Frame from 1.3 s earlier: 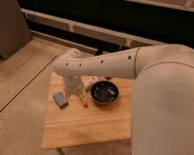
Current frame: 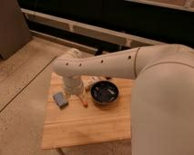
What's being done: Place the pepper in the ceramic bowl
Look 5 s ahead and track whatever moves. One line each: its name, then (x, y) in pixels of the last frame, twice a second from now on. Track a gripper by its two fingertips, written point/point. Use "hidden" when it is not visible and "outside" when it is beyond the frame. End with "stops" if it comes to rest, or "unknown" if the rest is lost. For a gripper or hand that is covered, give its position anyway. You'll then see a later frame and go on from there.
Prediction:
robot's right gripper: (67, 102)/(86, 100) (67, 102)/(86, 100) (67, 99)/(86, 97) (68, 90)/(86, 84) (70, 87)/(88, 80) (70, 88)/(87, 81) (68, 91)/(86, 85) (71, 100)/(88, 97) (74, 101)/(89, 98) (71, 102)/(86, 97) (73, 105)/(87, 100)

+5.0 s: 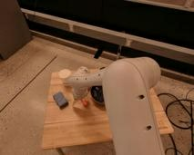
orange-red chili pepper: (82, 100) (80, 100) (78, 96) (84, 88) (96, 90) (102, 93) (103, 93) (103, 93) (103, 94) (104, 94) (105, 95)
robot's right gripper: (73, 105)/(87, 100) (77, 103)/(83, 100) (78, 95)/(79, 94) (85, 87)/(86, 86) (100, 91)/(101, 91) (103, 94)/(106, 94) (103, 94)/(105, 94) (103, 94)/(105, 94) (101, 94)/(107, 94) (96, 95)/(113, 92) (95, 95)/(114, 92)

